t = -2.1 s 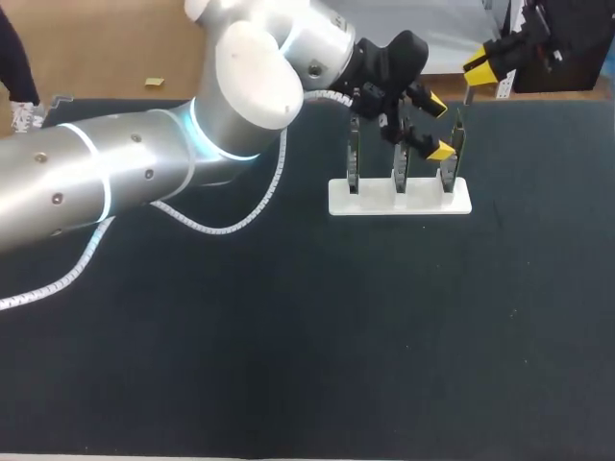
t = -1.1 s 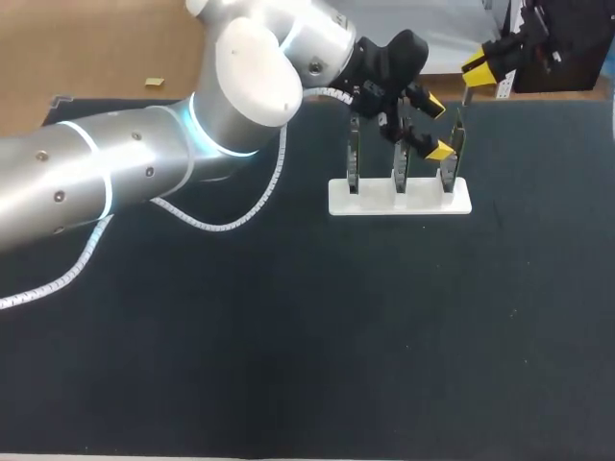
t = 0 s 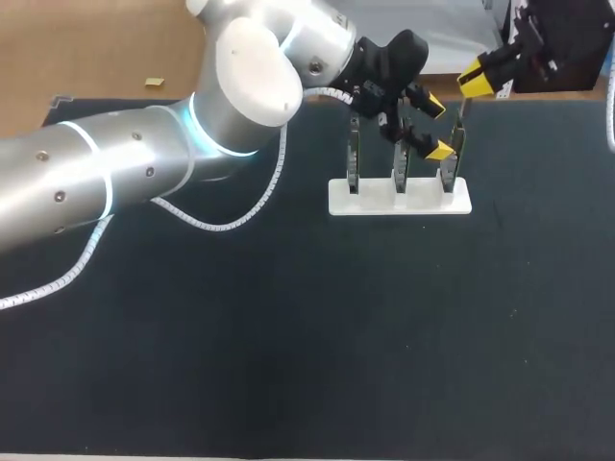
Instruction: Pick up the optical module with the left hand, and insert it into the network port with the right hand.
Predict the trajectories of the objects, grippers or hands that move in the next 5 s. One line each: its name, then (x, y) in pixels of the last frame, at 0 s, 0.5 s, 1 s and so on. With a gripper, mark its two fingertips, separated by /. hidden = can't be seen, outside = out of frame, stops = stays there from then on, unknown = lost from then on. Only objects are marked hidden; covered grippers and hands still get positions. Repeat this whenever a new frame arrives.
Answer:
robot's right gripper: (463, 92)/(461, 86) (459, 97)/(457, 92) stops

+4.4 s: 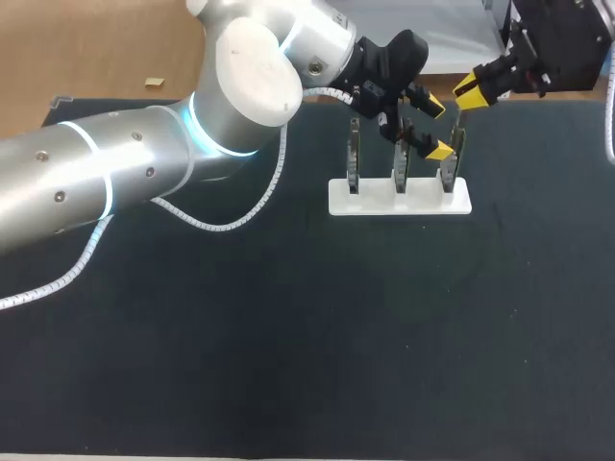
robot's right gripper: (459, 104)/(457, 98) (459, 102)/(458, 96) (459, 104)/(458, 98) (459, 106)/(458, 101) (458, 111)/(457, 105) (460, 113)/(455, 90) (469, 105)/(462, 82) (461, 101)/(461, 101) (459, 106)/(459, 106) (457, 111)/(457, 110) (457, 113)/(457, 113)

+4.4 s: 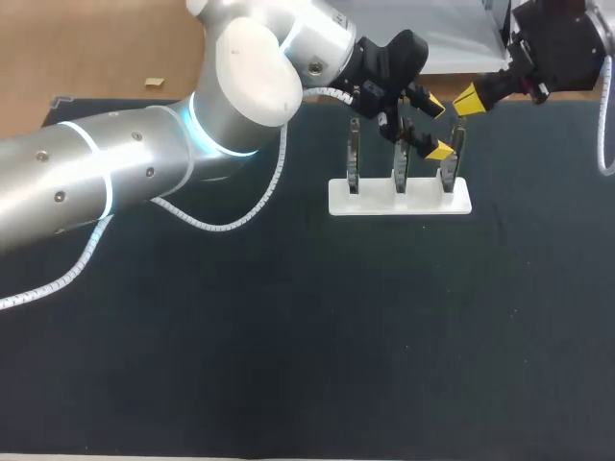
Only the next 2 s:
robot's right gripper: (457, 110)/(457, 110) (457, 113)/(457, 113) (457, 115)/(457, 115) (456, 113)/(456, 113) (463, 93)/(463, 93)

